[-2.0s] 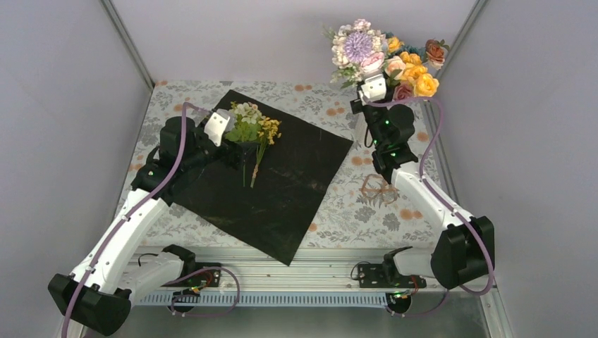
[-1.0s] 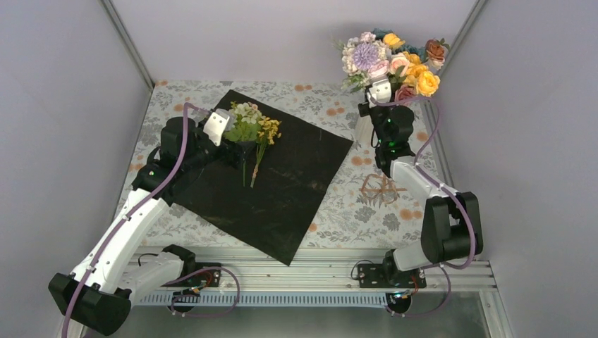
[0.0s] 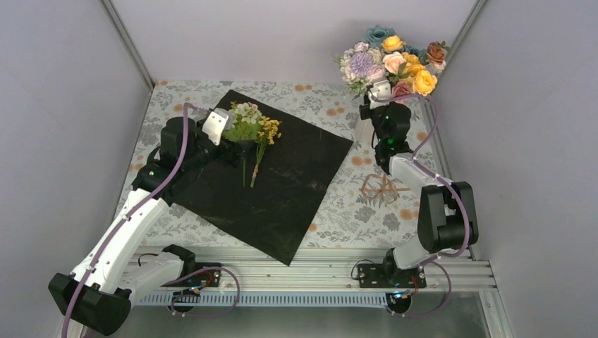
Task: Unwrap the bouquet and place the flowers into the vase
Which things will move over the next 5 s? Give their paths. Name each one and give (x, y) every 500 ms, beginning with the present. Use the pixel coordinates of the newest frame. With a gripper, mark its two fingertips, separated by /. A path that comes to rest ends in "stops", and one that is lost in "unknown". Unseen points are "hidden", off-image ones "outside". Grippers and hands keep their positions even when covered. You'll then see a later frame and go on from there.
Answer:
purple and pink flower bunch: (363, 69) (360, 69) (359, 73) (357, 77) (363, 81) stops
white and green flower bunch: (244, 131) (244, 131) (244, 131) (244, 131) (244, 131) (242, 123) (241, 108) (254, 96) (287, 98) (301, 100) (323, 88)
robot's left gripper: (226, 125)/(252, 141) (223, 124)/(251, 140) (225, 128)/(253, 138) (237, 136)/(254, 137) (239, 148)/(251, 147) (245, 156)/(247, 156) (238, 135)/(239, 135) (255, 129)/(256, 130) (282, 138)/(282, 139) (291, 144)/(292, 144) (295, 148)/(295, 149)
robot's right gripper: (366, 84)/(372, 82) (364, 89)/(378, 87) (361, 106)/(377, 106) (359, 143)/(372, 145) (354, 151)/(367, 153) (351, 157)/(363, 158) (340, 157)/(351, 157) (313, 154)/(324, 151) (290, 141)/(298, 137) (287, 131)/(294, 129) (291, 129)/(294, 128)

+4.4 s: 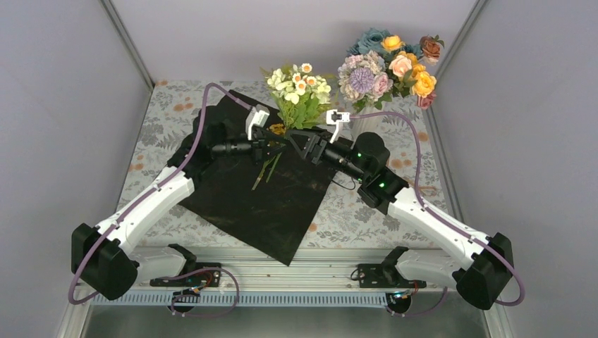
white and green flower bunch: (298, 102) (320, 90) (342, 78) (391, 60) (450, 53) (499, 61) (488, 85) (473, 87) (460, 85) (452, 83) (449, 72)
robot's left gripper: (291, 143)/(291, 144) (295, 148)/(295, 148) (293, 140)/(299, 153) (281, 133)/(296, 152) (274, 134)/(291, 153) (271, 134)/(289, 154) (267, 133)/(286, 153) (260, 131)/(281, 152) (262, 134)/(282, 156) stops
robot's right gripper: (287, 132)/(294, 130) (291, 129)/(294, 128) (299, 124)/(301, 123) (370, 79)/(372, 79) (453, 63)/(456, 64) (481, 87)/(484, 89) (465, 103)/(466, 104) (447, 99)/(448, 100) (435, 96)/(436, 96) (424, 89)/(426, 89) (426, 77)/(428, 78)

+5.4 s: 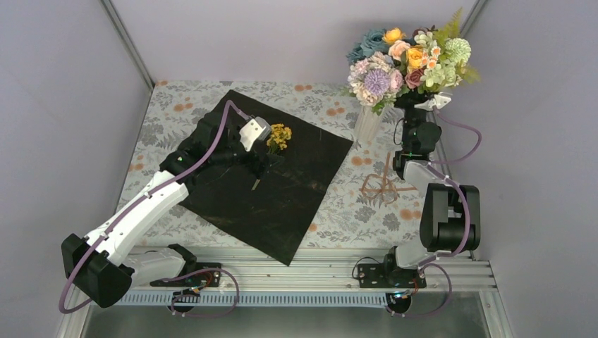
white and green flower bunch: (441, 63) (434, 68) (427, 70) (427, 73) stops
small yellow flower bunch: (273, 148) (273, 148) (273, 148) (273, 148) (273, 148) (273, 148) (273, 148) (273, 148) (277, 144) (290, 127) (313, 132)
robot's left gripper: (265, 138)/(284, 160) (265, 138)/(283, 160) (265, 138)/(283, 160) (264, 137)/(283, 159) (254, 134)/(277, 153) (247, 140)/(270, 150) (257, 160)/(269, 164) (262, 166)/(270, 168) (267, 164)/(268, 165) (279, 149)/(280, 149) (297, 161)/(298, 162)
robot's right gripper: (418, 72)/(420, 72) (412, 79)/(413, 80) (401, 83)/(402, 83) (395, 86)/(403, 88) (393, 99)/(404, 105) (385, 119)/(397, 128) (366, 138)/(378, 144) (359, 143)/(371, 147) (353, 146)/(365, 149) (327, 148)/(340, 146) (313, 143)/(323, 141)

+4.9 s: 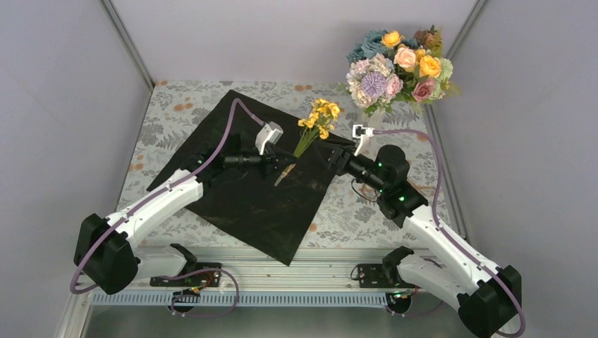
purple and pink flower bunch: (373, 84) (373, 84) (373, 84) (373, 84) (373, 84) (373, 84) (373, 84) (373, 83) (373, 81) (373, 77) (369, 65)
white and green flower bunch: (427, 76) (427, 76) (427, 76) (427, 76) (427, 76) (427, 76) (427, 76) (428, 75) (428, 72) (429, 67) (426, 58)
small yellow flower bunch: (312, 132) (320, 139) (333, 139) (371, 140) (395, 133) (408, 119) (422, 104) (418, 95) (415, 90) (412, 87) (408, 83)
orange and peach rose bunch: (412, 67) (412, 67) (412, 67) (412, 67) (412, 67) (412, 66) (412, 64) (413, 60) (413, 56) (414, 52) (408, 43)
blue rose bunch: (379, 49) (379, 49) (379, 49) (379, 49) (379, 49) (379, 49) (379, 49) (379, 49) (379, 48) (379, 46) (374, 38)
robot's left gripper: (295, 158)/(296, 159) (301, 167)/(302, 167) (295, 152)/(305, 169) (277, 139)/(298, 157) (254, 129)/(278, 144) (244, 132)/(268, 148) (240, 131)/(265, 147) (235, 129)/(260, 143) stops
robot's right gripper: (314, 144)/(325, 142) (309, 143)/(313, 142) (323, 143)/(324, 143) (360, 144)/(362, 144) (397, 130)/(398, 130) (405, 116)/(406, 116) (410, 97)/(411, 97) (409, 88)/(411, 89) (402, 79)/(403, 80) (400, 83)/(401, 84) (397, 83)/(399, 83)

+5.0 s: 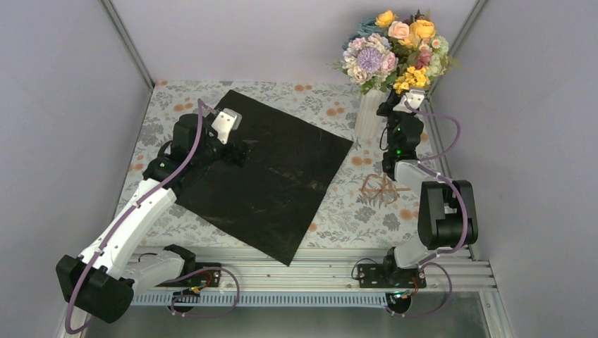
purple and pink flower bunch: (369, 63) (373, 74) (374, 78) (372, 78) (372, 80) stops
white and green flower bunch: (426, 57) (429, 64) (430, 68) (430, 71) stops
small yellow flower bunch: (407, 82) (413, 90) (414, 94) (412, 95) (413, 97) (416, 103) (414, 109) (412, 113) (410, 115) stops
orange and peach rose bunch: (407, 42) (413, 51) (414, 56) (414, 57) (414, 59) (415, 63) stops
blue rose bunch: (374, 37) (378, 43) (379, 46) stops
robot's right gripper: (397, 83)/(398, 83) (393, 89)/(399, 90) (393, 95)/(398, 96) (393, 98)/(394, 98) (389, 99)/(395, 100) (387, 104)/(398, 107) (385, 115)/(399, 119) (382, 122)/(400, 127) (385, 124)/(405, 133) (382, 130)/(401, 140) (344, 151)/(364, 155)

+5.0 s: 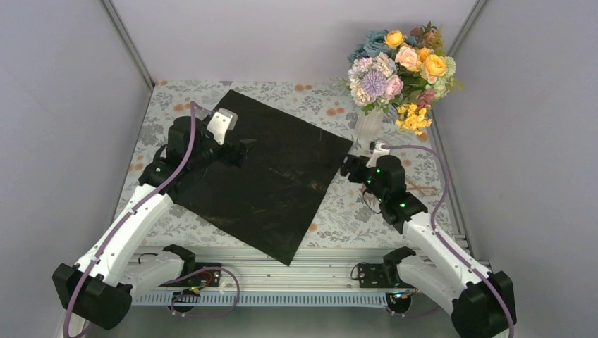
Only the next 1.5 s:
robot's left gripper: (229, 127)/(255, 142) (218, 113)/(247, 127) (210, 105)/(241, 121) (213, 113)/(243, 129)
robot's right gripper: (340, 153)/(359, 157) (318, 140)/(344, 132) (330, 123)/(359, 115) (333, 123)/(362, 119)

